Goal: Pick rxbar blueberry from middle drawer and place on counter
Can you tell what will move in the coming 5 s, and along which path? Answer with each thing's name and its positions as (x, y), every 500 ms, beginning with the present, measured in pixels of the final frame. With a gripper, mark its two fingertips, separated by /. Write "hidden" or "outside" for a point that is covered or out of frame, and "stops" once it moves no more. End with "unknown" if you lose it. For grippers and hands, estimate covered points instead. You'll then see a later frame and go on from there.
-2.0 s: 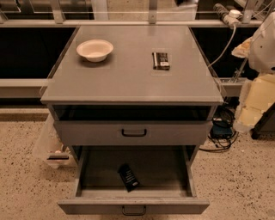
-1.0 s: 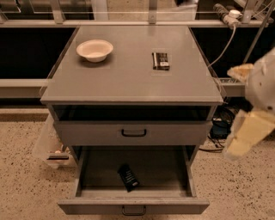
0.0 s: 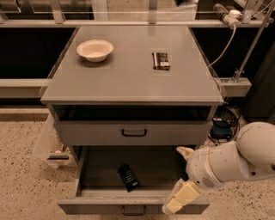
white robot gripper with yellow fingers: (166, 211)/(177, 149) (153, 207)/(169, 153) (141, 202)/(161, 157) (132, 198)/(157, 158) (130, 194)/(159, 160) (128, 190)/(159, 163) (125, 180)/(159, 160) (120, 184)/(155, 163) (112, 191)/(146, 166) (107, 194)/(139, 166) (107, 194)/(138, 166)

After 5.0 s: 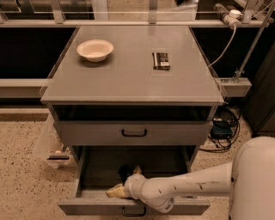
dark blue rxbar: (128, 177) (128, 177) (128, 177) (128, 177) (128, 177) (129, 177) (129, 177) (131, 177) (133, 176) (139, 174) (152, 174)
white robot gripper with yellow fingers: (107, 194)/(138, 166) (111, 188)/(141, 162) (114, 187)/(144, 161) (111, 191)/(141, 165) (113, 188)/(139, 167) (116, 184)/(138, 167) (117, 180)/(136, 167) (122, 177)/(133, 168) (124, 176)/(135, 167) (130, 175)/(141, 165) (142, 176)/(154, 165)

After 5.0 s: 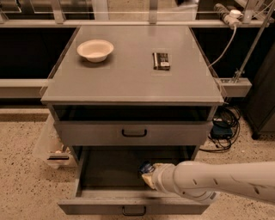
dark blue rxbar: (152, 174) (152, 168) (149, 169) (151, 176) (152, 174) (148, 169) (128, 147) (107, 123) (116, 111) (126, 100) (138, 93)
white robot gripper with yellow fingers: (142, 176)/(154, 165) (142, 169)/(154, 157) (138, 171)/(150, 158) (140, 180)/(152, 163) (140, 177)/(152, 159) (135, 172)/(148, 154) (113, 152)/(126, 133) (95, 130)/(104, 110) (104, 117)/(112, 97) (115, 105)/(122, 87) (128, 97)/(135, 81)

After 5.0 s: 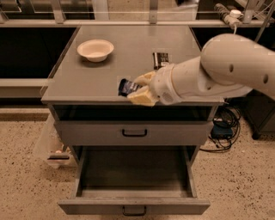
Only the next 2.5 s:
dark blue rxbar: (138, 93) (152, 75) (163, 72) (169, 74) (168, 74) (165, 87)
white robot gripper with yellow fingers: (128, 97)/(135, 81) (143, 78)/(150, 63) (153, 75)/(162, 60) (159, 76)/(169, 62) (158, 76)/(168, 63) (154, 83)/(166, 64)

